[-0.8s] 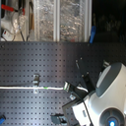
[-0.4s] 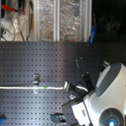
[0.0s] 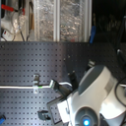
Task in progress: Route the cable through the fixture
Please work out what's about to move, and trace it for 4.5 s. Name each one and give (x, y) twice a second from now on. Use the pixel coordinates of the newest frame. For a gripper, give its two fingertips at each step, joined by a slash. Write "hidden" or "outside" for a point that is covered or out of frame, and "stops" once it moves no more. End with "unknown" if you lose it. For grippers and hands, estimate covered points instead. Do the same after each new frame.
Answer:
white cable with green mark: (59, 84) (58, 85) (57, 84) (56, 84) (55, 83) (54, 83) (54, 83) (53, 84) (52, 84) (51, 84)
robot's right gripper: (75, 92)/(76, 92) (77, 91)/(77, 91) (76, 89)/(77, 88) (75, 88)/(76, 87) (71, 87)/(72, 86) (72, 82)/(73, 81) (72, 83)/(73, 82) (73, 84)/(73, 83) (73, 85)/(74, 84) (69, 86)/(70, 85)

